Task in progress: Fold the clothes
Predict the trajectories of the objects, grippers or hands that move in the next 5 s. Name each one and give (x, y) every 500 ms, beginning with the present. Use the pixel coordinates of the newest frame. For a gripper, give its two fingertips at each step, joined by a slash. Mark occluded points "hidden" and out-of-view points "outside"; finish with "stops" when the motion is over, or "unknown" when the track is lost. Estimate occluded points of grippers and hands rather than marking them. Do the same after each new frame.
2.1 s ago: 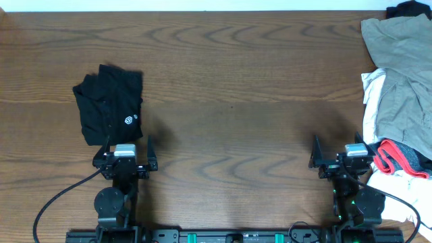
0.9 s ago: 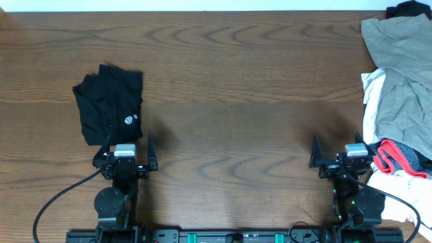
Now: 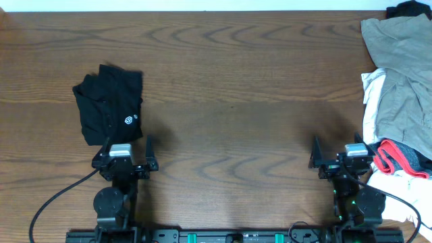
khaki shorts: (407, 81) (407, 81) (407, 81) (407, 81) (407, 81) (392, 73) (367, 66) (304, 74) (284, 74) (265, 94) (256, 101)
robot's left gripper: (111, 138)/(148, 137) (98, 123)/(138, 120) (110, 112)/(148, 111) (111, 111)/(149, 111) (111, 111)/(149, 111) (112, 112)/(149, 111) (112, 112)/(150, 111) (112, 112)/(150, 111) (112, 111)/(150, 110) (116, 108)/(153, 108) (161, 117)/(191, 118)
robot's right gripper: (315, 136)/(353, 133) (331, 120)/(373, 119) (364, 91)/(405, 100) outside (428, 140)/outside outside (325, 49)/(325, 49) (257, 49)/(257, 49) (252, 52)/(252, 52) (251, 77)/(274, 59) (304, 70)/(338, 60)

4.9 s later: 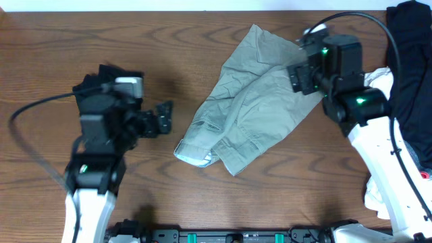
folded black garment with white logo: (109, 105) (109, 105) (109, 105) (109, 105) (108, 105) (102, 107) (96, 109) (89, 112) stops
robot's left gripper: (140, 102)/(173, 103) (170, 143)/(199, 137) (176, 139)/(203, 130) (199, 130)/(200, 130) (158, 103)/(174, 101) (137, 98)/(153, 96) (111, 106)/(127, 102) (125, 96)/(149, 91) (174, 153)/(198, 136) (185, 160)/(205, 139) (190, 144)/(202, 129)
robot's right gripper: (294, 66)/(327, 54) (314, 73)/(350, 64) (313, 77)/(350, 68) (313, 78)/(349, 69) (312, 79)/(349, 70) (310, 80)/(346, 71) stops

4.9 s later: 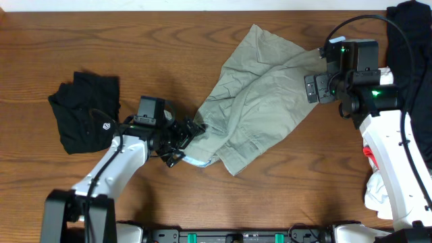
khaki shorts: (256, 101) (258, 93) (248, 88) (244, 86) (244, 86) (247, 89) (252, 94) (255, 97) stops
robot's left gripper: (187, 152)/(205, 130) (179, 84)/(179, 83) (154, 94)/(168, 79) (156, 115)/(174, 101) (156, 115)/(174, 101) (156, 114)/(174, 101) (169, 133)/(185, 117) (164, 138)/(185, 126) (170, 135)/(192, 127) (177, 134)/(198, 128) (190, 133)/(192, 132)
robot's right gripper: (309, 81)/(346, 72) (312, 76)/(344, 69) (310, 68)/(344, 64) (294, 64)/(322, 59) (290, 71)/(308, 68) (306, 59)/(306, 59) (324, 108)/(324, 108) (329, 107)/(329, 107) stops

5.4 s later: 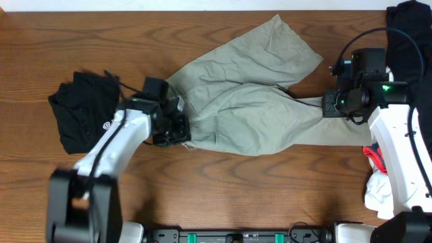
khaki shorts: (257, 97) (258, 106) (256, 109) (255, 110) (247, 105) (246, 104) (251, 108) (257, 94) (264, 55) (269, 36) (261, 99)
robot's left gripper: (190, 136)/(190, 136) (177, 116)/(178, 115) (170, 124)/(170, 124) (169, 124)/(169, 124) (169, 123)/(169, 123) (159, 82)/(160, 82) (145, 61)/(146, 61) (154, 47)/(155, 47) outside (171, 51)/(172, 50) (170, 101)/(174, 99)
robot's right gripper: (329, 104)/(329, 104) (322, 108)/(345, 108) (313, 145)/(345, 152) (312, 162)/(342, 178) (313, 162)/(313, 162) (336, 64)/(336, 64) (384, 34)/(384, 34) (388, 32)/(388, 32) outside (372, 43)/(372, 43) (348, 111)/(353, 112)

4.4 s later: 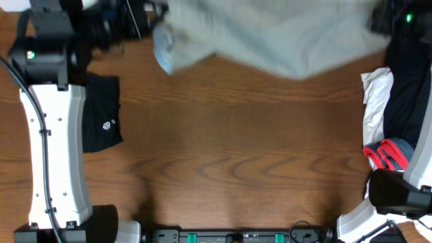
khaki shorts: (270, 24) (263, 86) (263, 112) (267, 113) (267, 113) (274, 108) (281, 103) (288, 100) stops
robot's left gripper: (166, 20)/(167, 20) (170, 100)/(174, 99) (166, 85)/(176, 82) (173, 89)/(183, 87) (188, 101)/(198, 100) (188, 107)/(198, 105) (187, 105)/(199, 103) (186, 105)/(199, 103) (186, 95)/(202, 92) (195, 74)/(212, 73) (206, 67)/(221, 67)
robot's right gripper: (376, 20)/(376, 20) (353, 101)/(353, 101) (338, 107)/(359, 110) (322, 52)/(351, 54) (288, 50)/(314, 49) (284, 63)/(307, 61) (305, 59)/(305, 59) (374, 31)/(399, 36) (341, 50)/(353, 52) (332, 70)/(343, 72) (332, 72)/(342, 74)

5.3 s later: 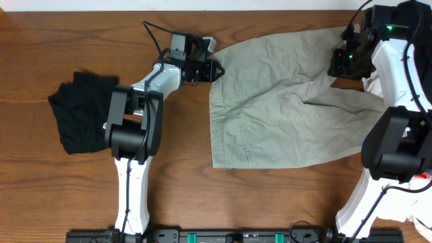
khaki shorts: (289, 101) (270, 91) (261, 87) (261, 87) (261, 87) (262, 86) (255, 95) (242, 105) stops
robot's left gripper: (221, 71)/(222, 71) (186, 44)/(189, 44) (178, 87)/(200, 79) (177, 116)/(201, 107) (177, 152)/(202, 141) (194, 139)/(201, 136) (182, 147)/(183, 147) (155, 133)/(156, 133) (164, 133)/(165, 133) stops
robot's right gripper: (329, 72)/(338, 74) (329, 73)/(337, 74) (328, 79)/(337, 80) (331, 97)/(344, 99) (331, 102)/(346, 104) (332, 102)/(345, 104) (332, 102)/(345, 104) (329, 107)/(345, 110) (311, 57)/(326, 58) (281, 56)/(297, 56) (283, 59)/(298, 60)

